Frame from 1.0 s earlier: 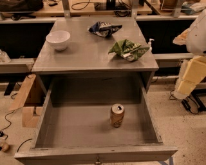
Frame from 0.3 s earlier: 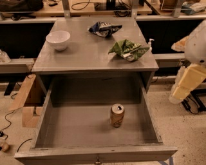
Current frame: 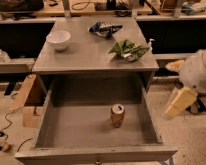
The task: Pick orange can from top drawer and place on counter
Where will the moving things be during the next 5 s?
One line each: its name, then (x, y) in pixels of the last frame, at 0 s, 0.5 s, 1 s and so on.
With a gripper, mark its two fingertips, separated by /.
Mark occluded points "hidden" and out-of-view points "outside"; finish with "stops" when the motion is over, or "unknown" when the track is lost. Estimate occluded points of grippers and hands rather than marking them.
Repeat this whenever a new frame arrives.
orange soda can: (117, 115) (117, 115) (117, 115) (117, 115) (117, 115) (116, 115) (114, 115) (113, 114) (112, 115) (111, 114) (110, 114)
white gripper with yellow fingers: (166, 117)/(166, 67) (144, 129)/(152, 85) (129, 124)/(141, 84) (124, 127)/(132, 89) (118, 131)/(124, 93) (109, 130)/(112, 97) (105, 127)/(108, 99) (105, 126)/(107, 100) (105, 126)/(106, 102) (104, 123)/(105, 104) (104, 121)/(105, 105)

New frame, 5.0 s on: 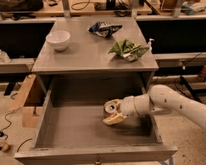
orange soda can: (110, 114) (108, 107) (100, 80) (91, 52) (80, 34) (79, 36) (81, 43) (82, 49) (83, 49) stops
white gripper with yellow fingers: (104, 121)/(105, 105) (101, 112)/(102, 97) (91, 83)/(94, 70) (82, 53)/(85, 41) (69, 32)/(73, 22) (67, 35)/(72, 25) (70, 42)/(75, 32) (72, 48)/(77, 38) (73, 48)/(78, 39) (74, 50)/(79, 38) (73, 50)/(82, 34)

